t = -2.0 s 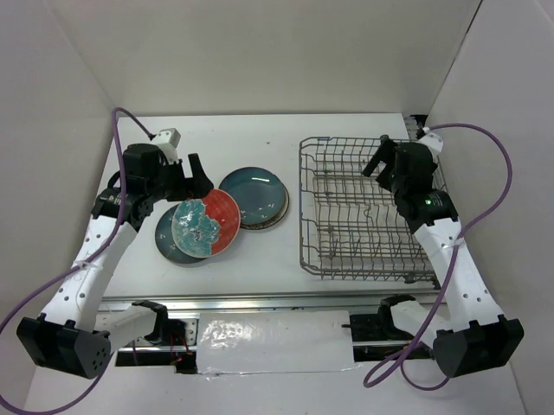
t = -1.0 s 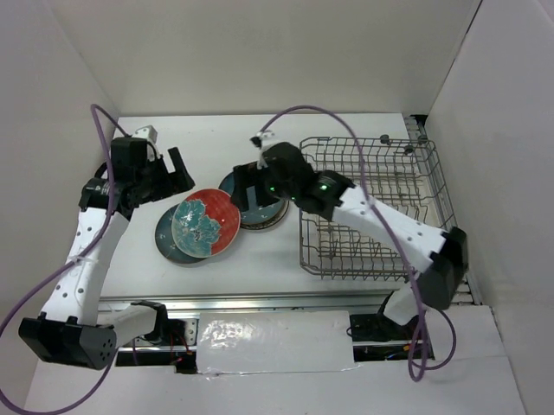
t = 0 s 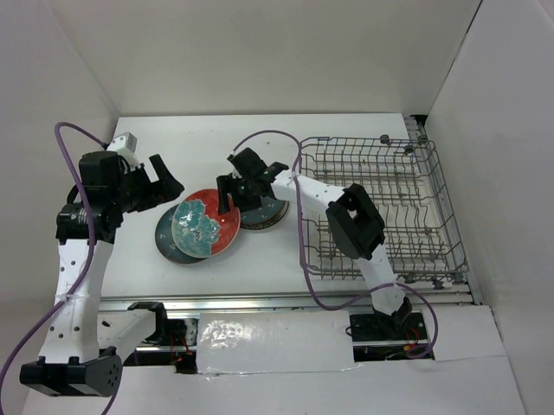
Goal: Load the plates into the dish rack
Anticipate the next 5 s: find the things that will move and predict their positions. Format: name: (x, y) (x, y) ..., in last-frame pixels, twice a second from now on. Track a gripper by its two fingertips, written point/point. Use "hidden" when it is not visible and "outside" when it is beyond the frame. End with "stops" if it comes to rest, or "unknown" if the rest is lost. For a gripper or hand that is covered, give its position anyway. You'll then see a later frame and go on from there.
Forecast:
red plate with teal flower: (206, 223) (203, 224) (204, 224) (223, 199) (259, 151) (311, 161) (363, 173) (404, 181) (418, 172) (417, 172) (413, 181)
robot's left gripper: (154, 194)/(182, 185) (156, 194)/(184, 186) (154, 195)/(182, 186) (153, 194)/(181, 185) (151, 192)/(179, 182) (157, 190)/(183, 179) (177, 186)/(200, 178) (185, 191)/(207, 187) (188, 189)/(209, 184) (188, 184)/(209, 177) (190, 183)/(210, 176)
robot's right gripper: (220, 213)/(241, 211) (227, 212)/(232, 211) (229, 207)/(229, 207) (238, 199)/(238, 199) (293, 140)/(293, 140) (411, 152)/(411, 153) (432, 187)/(432, 188) (433, 189)/(434, 190) (447, 175)/(447, 175) (444, 172)/(444, 173) (436, 180)/(437, 180)

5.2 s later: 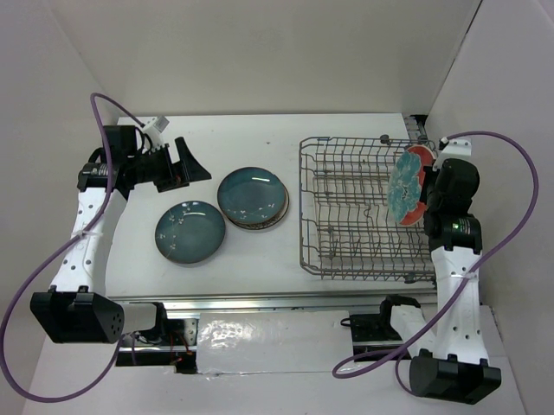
red plate with teal flower: (411, 185) (402, 186) (398, 190) (396, 193) (394, 194) (392, 194) (388, 195) stops
robot's right gripper: (436, 183)/(437, 183) (428, 181)/(429, 181) (421, 187)/(422, 187) (417, 193)/(418, 193) (412, 195)/(413, 195) (410, 198)/(410, 198) (404, 198)/(409, 198) (390, 195)/(412, 198) (388, 191)/(415, 196) (387, 185)/(411, 192) (387, 185)/(410, 192)

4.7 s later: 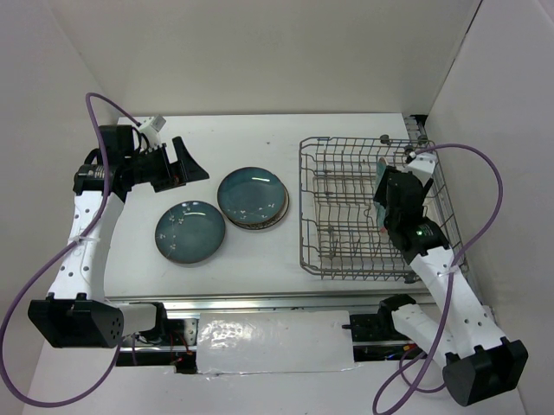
red plate with teal flower: (384, 195) (384, 195) (385, 195) (386, 195) (386, 195) (387, 195) (393, 187) (385, 177) (366, 180) (356, 190) (351, 193)
robot's right gripper: (388, 185)/(410, 192) (386, 184)/(409, 192) (380, 183)/(408, 193) (383, 182)/(407, 190) (384, 183)/(408, 190) (389, 188)/(402, 192) (408, 193)/(411, 193) (398, 170)/(401, 170) (375, 177)/(378, 177) (368, 185)/(371, 185) (360, 189)/(365, 189)

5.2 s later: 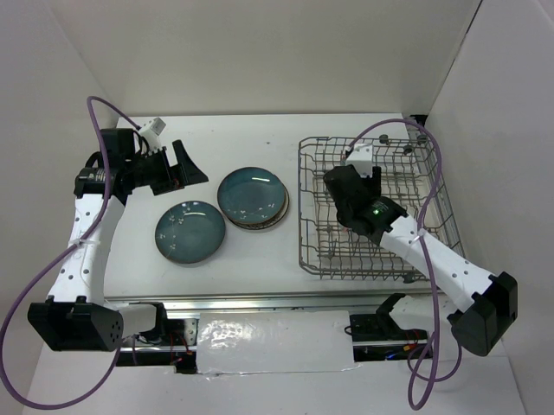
dark teal plate: (251, 195) (251, 195) (251, 195) (251, 195) (251, 195) (254, 194) (251, 188) (229, 190) (234, 193) (243, 196) (247, 198)
robot's left gripper: (185, 185)/(207, 178) (196, 189)/(217, 181) (208, 188)/(229, 179) (219, 188)/(234, 181) (222, 190)/(227, 187) (224, 185)/(226, 184) (223, 175)/(224, 174) (200, 181)/(201, 180) (201, 184)/(202, 183) (205, 191)/(212, 183) (211, 194)/(219, 183)
robot's right gripper: (350, 187)/(373, 187) (346, 171)/(380, 174) (357, 153)/(394, 159) (358, 162)/(395, 168) (358, 163)/(394, 169) (356, 165)/(392, 170) (354, 164)/(390, 168) (330, 156)/(366, 155) (267, 180)/(298, 169) stops

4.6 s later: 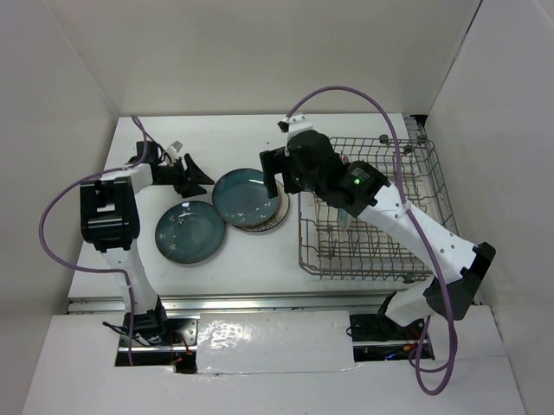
dark teal plate: (246, 197) (248, 198) (249, 197) (246, 192) (228, 169) (215, 154) (212, 152) (220, 152) (285, 118) (373, 110) (407, 146)
robot's left gripper: (206, 191)/(213, 182) (214, 191)/(223, 182) (224, 191)/(225, 190) (222, 188)/(223, 187) (200, 168)/(201, 167) (183, 148)/(183, 147) (182, 145)/(183, 144) (181, 147)/(181, 143) (174, 156)/(181, 146) (173, 167)/(183, 155) (173, 166)/(183, 155)
robot's right gripper: (266, 181)/(297, 170) (266, 183)/(298, 172) (269, 183)/(301, 173) (269, 183)/(302, 174) (265, 183)/(296, 173) (249, 150)/(274, 148) (243, 151)/(252, 150) (247, 152)/(247, 152) (315, 122)/(316, 122) (416, 128)/(417, 128) (436, 159)/(437, 159)

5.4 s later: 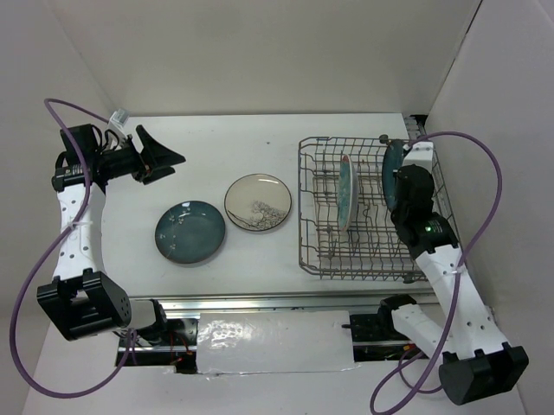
dark teal plate: (396, 177) (391, 181) (389, 186) (389, 188) (387, 192) stops
robot's left gripper: (174, 169)/(184, 158) (174, 169)/(184, 158) (174, 170)/(184, 159) (174, 170)/(184, 159) (174, 170)/(184, 159) (171, 174)/(183, 162) (190, 186)/(208, 177) (218, 188)/(238, 180) (228, 196)/(244, 190) (241, 194)/(241, 194) (226, 183)/(226, 183)
robot's right gripper: (418, 185)/(419, 185) (412, 188)/(412, 188) (407, 196)/(408, 196) (404, 198)/(408, 199) (397, 197)/(418, 204) (395, 195)/(425, 205) (409, 169)/(445, 185) (409, 156)/(445, 172) (403, 157)/(439, 171) (402, 158)/(438, 172) (394, 161)/(430, 173)

